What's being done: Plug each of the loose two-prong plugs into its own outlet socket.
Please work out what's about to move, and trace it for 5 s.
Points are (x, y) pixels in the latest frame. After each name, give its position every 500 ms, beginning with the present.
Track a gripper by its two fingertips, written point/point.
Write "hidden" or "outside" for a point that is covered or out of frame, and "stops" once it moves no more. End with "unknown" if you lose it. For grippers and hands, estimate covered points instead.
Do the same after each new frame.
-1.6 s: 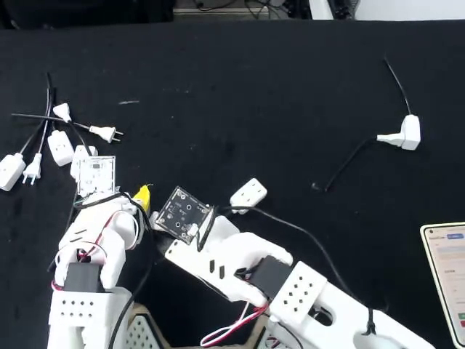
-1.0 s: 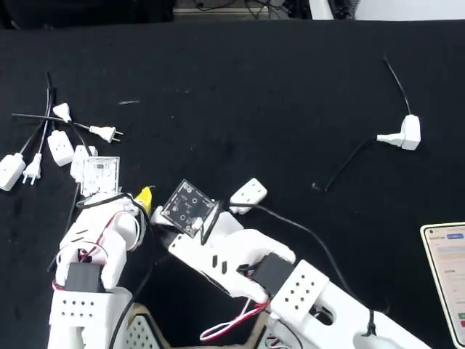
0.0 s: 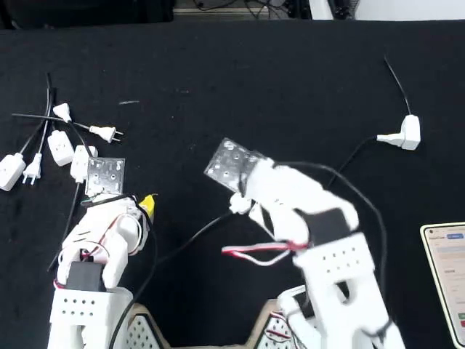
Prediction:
white outlet socket with black cord: (248, 196) hidden hidden hidden hidden hidden (244, 201) (245, 203) stops
right gripper: (246, 207)/(256, 198) (252, 204)/(261, 194) (259, 200)/(266, 190) (261, 198)/(266, 188) (255, 199)/(261, 189) (251, 201)/(256, 190) (248, 202)/(252, 191) (248, 204)/(252, 192) stops

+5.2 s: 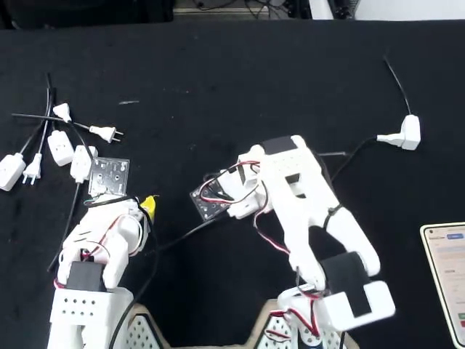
white outlet socket with black cord: (243, 205) hidden hidden (266, 199) (325, 151) (359, 120) (373, 108) (376, 110) (373, 116) (379, 121) hidden
right gripper: (246, 206)/(248, 194) (246, 210)/(248, 198) (250, 212)/(253, 200) (268, 202)/(271, 191) (326, 153)/(336, 148) (359, 121)/(371, 122) (372, 109)/(384, 112) (374, 111)/(387, 114) (371, 116)/(387, 120) (394, 84)/(414, 89) (338, 58)/(358, 59)

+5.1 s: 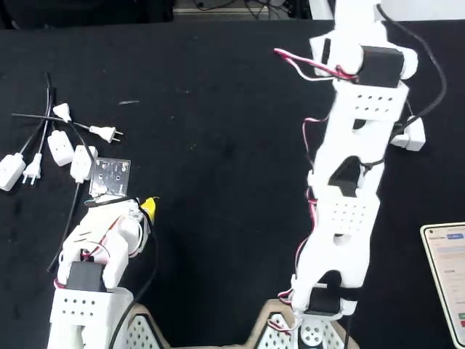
left gripper: (152, 198)/(145, 203) (152, 198)/(145, 203) (151, 198)/(145, 203) (146, 195)/(139, 201) (130, 192)/(123, 196) (93, 184)/(86, 188) (64, 178)/(54, 180) (39, 172)/(24, 172) (16, 163)/(2, 167) (16, 158)/(1, 167) (24, 163)/(2, 168)
right gripper: (331, 55)/(350, 55) (267, 117)/(284, 112) (212, 173)/(227, 163) (212, 186)/(225, 179) (212, 195)/(224, 189) stops

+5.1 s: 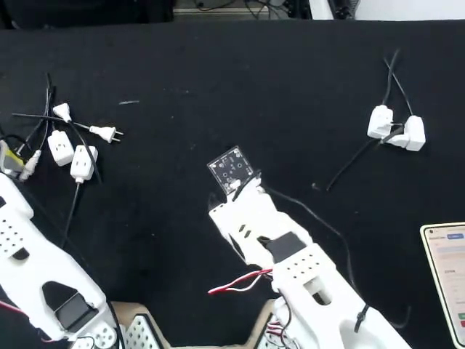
white outlet socket with black cord: (9, 167) (16, 169) hidden hidden (80, 217) hidden (155, 240) (154, 238) (162, 243) (165, 244) (161, 241)
left gripper: (24, 164)/(2, 167) (29, 171)/(7, 167) outside outside (121, 210)/(99, 216) (174, 236)/(156, 231) (155, 230)/(143, 230) (140, 223)/(129, 222) (127, 218)/(115, 218) (159, 245)/(146, 236) (150, 236)/(139, 233)
right gripper: (212, 195)/(224, 189) (212, 195)/(224, 189) (212, 195)/(224, 189) (220, 191)/(231, 186) (235, 184)/(247, 179) (246, 178)/(259, 174) (246, 178)/(258, 174) (245, 178)/(257, 174) (245, 178)/(257, 174) (251, 176)/(264, 173) (253, 175)/(265, 172)

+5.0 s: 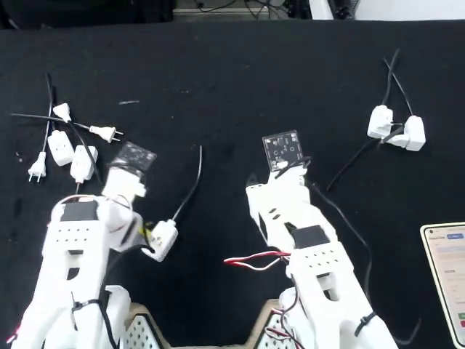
white outlet socket with black cord: (161, 241) (162, 241) (164, 244) (164, 244) (164, 243) (162, 249) (173, 252) (177, 252) (159, 239) (141, 226) (137, 223)
left gripper: (150, 236)/(139, 233) (148, 236)/(138, 233) (157, 231)/(145, 233) (156, 233)/(144, 233) (158, 231)/(145, 233) (153, 241)/(141, 240) (160, 236)/(152, 243) (175, 241)/(162, 247) (161, 236)/(148, 239) (140, 223)/(129, 227) (133, 221)/(123, 226)
right gripper: (253, 175)/(265, 172) (253, 175)/(265, 172) (253, 175)/(265, 172) (253, 175)/(265, 172) (253, 175)/(265, 172) (253, 175)/(265, 172) (261, 173)/(273, 171) (270, 171)/(283, 170) (274, 170)/(287, 169) (271, 171)/(284, 169) (270, 171)/(283, 169)

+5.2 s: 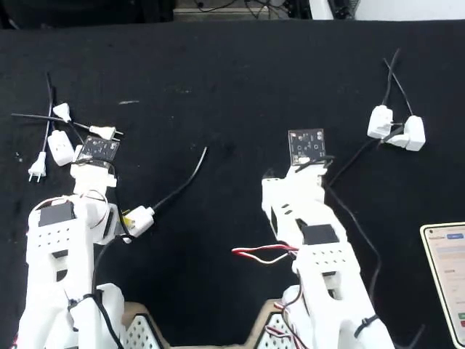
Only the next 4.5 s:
white outlet socket with black cord: (137, 224) (136, 224) (139, 226) (149, 237) (148, 235) (141, 227) (141, 229) (142, 227) (132, 222) (124, 216)
left gripper: (132, 222)/(122, 227) (128, 215)/(119, 223) (129, 208)/(118, 218) (138, 212)/(133, 221) (165, 246)/(156, 250) (155, 230)/(141, 235) (155, 230)/(137, 237) (159, 233)/(144, 241) (151, 230)/(140, 237) (140, 217)/(127, 224)

